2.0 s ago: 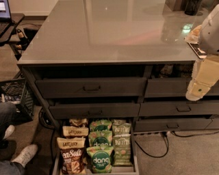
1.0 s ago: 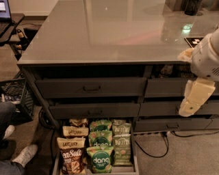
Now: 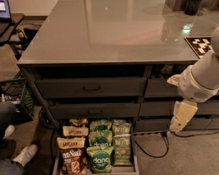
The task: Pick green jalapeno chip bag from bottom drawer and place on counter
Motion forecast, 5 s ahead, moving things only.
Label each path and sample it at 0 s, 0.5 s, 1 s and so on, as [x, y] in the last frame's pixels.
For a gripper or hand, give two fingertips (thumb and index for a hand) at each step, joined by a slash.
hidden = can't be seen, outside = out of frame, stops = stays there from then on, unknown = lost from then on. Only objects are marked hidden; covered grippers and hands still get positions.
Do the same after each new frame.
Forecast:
robot gripper: [167, 81]/[173, 130] [158, 92]/[165, 138] [151, 101]/[159, 143] [146, 104]/[153, 145] [141, 107]/[147, 146] [138, 111]/[144, 147] [136, 114]/[142, 149] [132, 117]/[139, 151] [128, 121]/[135, 153] [127, 125]/[132, 154] [127, 127]/[131, 155]

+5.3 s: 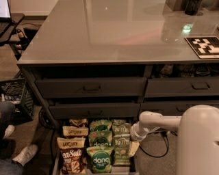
green jalapeno chip bag: [122, 150] [122, 150] [122, 150] [122, 150] [122, 150] [122, 150] [122, 151] [122, 153] [121, 157] stops
robot gripper: [127, 129]/[130, 156] [127, 129]/[130, 155] [127, 130]/[128, 153] [125, 132]/[125, 152] [124, 133]/[123, 152] [123, 134]/[123, 153] [123, 135]/[123, 154] [123, 137]/[123, 156] [124, 141]/[123, 156] [123, 144]/[123, 150] [123, 145]/[123, 148]
human hand: outside outside outside outside [0, 100]/[1, 97] [1, 101]/[2, 98] [0, 104]/[2, 101] [0, 107]/[1, 105] outside outside outside

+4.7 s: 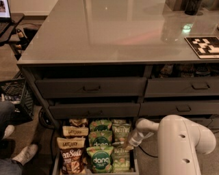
robot gripper: [123, 145]/[123, 148] [123, 145]/[123, 148] [123, 145]/[123, 148] [123, 143]/[123, 152] [125, 139]/[125, 158] [125, 137]/[127, 162] [125, 140]/[127, 166] [125, 141]/[127, 168] [125, 142]/[128, 169] [125, 143]/[128, 168] [125, 145]/[127, 167]

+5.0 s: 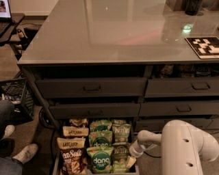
green jalapeno chip bag: [121, 158] [121, 161] [122, 161] [122, 159] [122, 156] [121, 152] [121, 147] [121, 143] [121, 139] [121, 134] [121, 130]
robot gripper: [125, 145]/[127, 167] [124, 153]/[125, 162] [124, 156]/[125, 159] [124, 155]/[125, 157] [125, 152]/[125, 155] [125, 149]/[125, 151] [124, 144]/[125, 147] [124, 139]/[125, 143] [124, 135]/[125, 138] [125, 131]/[126, 135] [126, 127]/[127, 131]

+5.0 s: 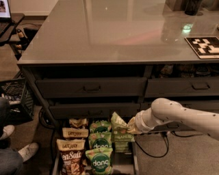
green jalapeno chip bag: [121, 130] [122, 126] [122, 123] [122, 115] [122, 106] [121, 95] [119, 81] [116, 57] [115, 49] [112, 41] [109, 36]
robot gripper: [126, 127]/[127, 131] [126, 124]/[127, 128] [127, 122]/[128, 126] [128, 113]/[128, 117] [128, 103]/[129, 107] [128, 92]/[129, 96] [127, 78]/[128, 82] [124, 51]/[126, 57] [123, 43]/[124, 49] [120, 35]/[121, 41] [116, 30]/[117, 35]

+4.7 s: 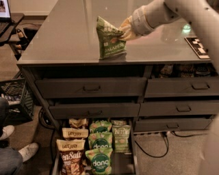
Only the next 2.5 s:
green jalapeno chip bag: [110, 39] [108, 35] [106, 34] [105, 34] stops
robot gripper: [118, 33]/[119, 38] [115, 28]/[116, 34] [113, 27]/[114, 32] [112, 27]/[113, 32] [111, 24]/[113, 36] [111, 20]/[113, 39]

